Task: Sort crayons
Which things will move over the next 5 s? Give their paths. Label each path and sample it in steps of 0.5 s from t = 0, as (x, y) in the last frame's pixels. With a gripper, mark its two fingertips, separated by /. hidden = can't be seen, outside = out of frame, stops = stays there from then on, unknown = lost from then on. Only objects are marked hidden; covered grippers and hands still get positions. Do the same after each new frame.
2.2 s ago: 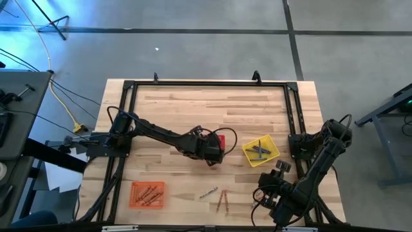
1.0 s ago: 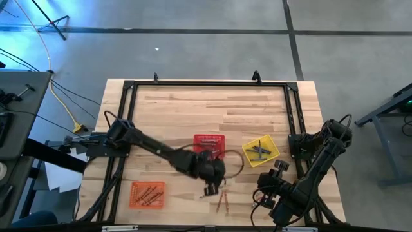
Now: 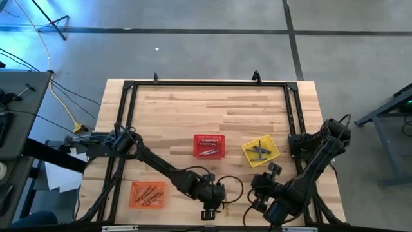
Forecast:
orange crayon: (226, 201) (226, 201) (226, 201) (226, 201) (226, 201) hidden hidden hidden hidden (230, 182) (233, 175)
robot's left gripper: (218, 198)/(218, 203) (217, 199)/(218, 205) (207, 199)/(208, 206) (191, 185)/(193, 192) (185, 180)/(187, 186) (183, 180)/(185, 186) (181, 177)/(183, 184) (180, 176)/(182, 183) (178, 179)/(180, 185) (178, 179)/(181, 185) (178, 183)/(181, 190)
robot's right gripper: (252, 184)/(255, 179) (251, 190)/(254, 185) (234, 198)/(238, 194) (225, 198)/(229, 195) (225, 202)/(229, 199) (225, 203)/(230, 200) (223, 198)/(225, 197) (227, 199)/(228, 198) (227, 197)/(227, 197) (233, 187)/(233, 187) (238, 189)/(238, 189)

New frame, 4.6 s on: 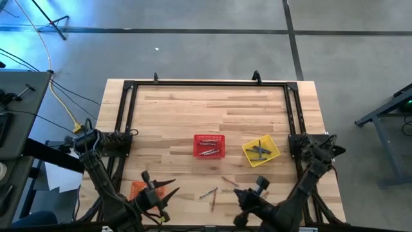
orange crayon: (230, 182) (234, 173) hidden hidden hidden hidden (240, 159) stops
robot's right gripper: (234, 188)/(234, 188) (239, 188)/(239, 188) (240, 171)/(240, 169) (240, 165)/(242, 158) (220, 187)/(222, 180) (218, 205)/(218, 197) (217, 202)/(211, 199) (217, 200)/(211, 197) (223, 202)/(218, 200) (219, 202)/(218, 202) (224, 199)/(224, 199)

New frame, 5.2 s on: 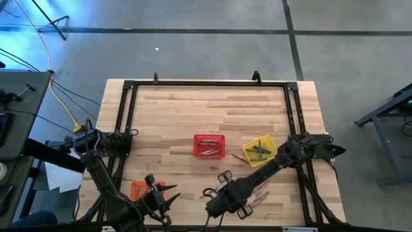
orange crayon: hidden hidden (222, 182) (221, 175) (223, 175) (222, 180) (220, 183) (218, 185) (210, 190) (178, 204) hidden
robot's left gripper: (178, 186)/(180, 193) (176, 187)/(179, 194) (184, 182)/(187, 188) (198, 174)/(203, 179) (203, 175)/(207, 181) (206, 177)/(211, 183) (211, 178)/(215, 184) (218, 182)/(219, 184) (217, 186)/(217, 186) (189, 207)/(189, 207) (153, 190)/(153, 190)
robot's right gripper: (235, 194)/(235, 194) (230, 196)/(230, 196) (218, 181)/(218, 181) (213, 175)/(213, 175) (215, 172)/(215, 172) (216, 177)/(216, 177) (213, 183)/(213, 183) (213, 184)/(213, 184) (214, 188)/(216, 184) (231, 208)/(231, 199) (229, 203)/(230, 196)

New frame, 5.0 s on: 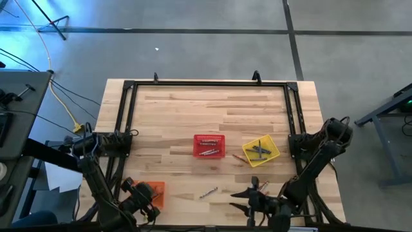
gray crayon: (209, 193) (209, 193) (209, 193) (209, 193) (209, 193) hidden hidden hidden hidden (224, 176) (226, 175)
robot's left gripper: (153, 190)/(153, 190) (151, 186)/(153, 189) (177, 190)/(179, 194) (203, 197)/(204, 202) (207, 191)/(207, 195) (210, 189)/(209, 194) (210, 190)/(210, 195) (207, 190)/(207, 191) (213, 192)/(213, 192) (223, 175)/(223, 175) (228, 186)/(228, 186)
robot's right gripper: (229, 203)/(230, 196) (228, 200)/(229, 194) (233, 199)/(234, 193) (239, 210)/(240, 204) (243, 217)/(244, 212) (243, 217)/(244, 211) (244, 216)/(245, 210) (244, 216)/(245, 211) (253, 221)/(253, 216) (264, 183)/(267, 178) (247, 176)/(250, 172)

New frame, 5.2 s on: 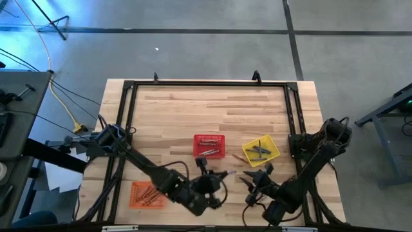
gray crayon: (227, 174) hidden hidden hidden hidden (209, 146) stops
robot's left gripper: (228, 173)/(228, 173) (217, 147)/(217, 147) (215, 144)/(215, 144) (215, 144)/(215, 144) (214, 143)/(216, 145) (224, 154)/(225, 158) (224, 185)/(224, 189) (224, 202)/(223, 207) stops
robot's right gripper: (241, 177)/(244, 172) (233, 178)/(236, 172) (232, 176)/(235, 171) (233, 175)/(236, 170) (233, 176)/(236, 171) (235, 178)/(237, 172) (252, 197)/(253, 192) (255, 191)/(253, 186) stops

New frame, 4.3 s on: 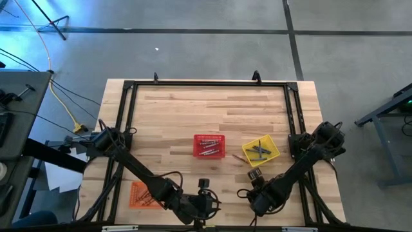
robot's left gripper: (221, 204)/(221, 209) (221, 204)/(221, 209) (221, 203)/(220, 208) (221, 203)/(220, 208) (220, 198)/(220, 202) (214, 185)/(215, 189) (213, 187)/(215, 192) stops
robot's right gripper: (257, 190)/(255, 186) (257, 191)/(254, 186) (257, 190)/(255, 185) (257, 192)/(257, 191) (247, 183)/(247, 183) (243, 170)/(243, 170) (242, 178)/(242, 178) (251, 201)/(251, 201) (259, 210)/(259, 210) (260, 214)/(260, 208) (265, 213)/(265, 206)

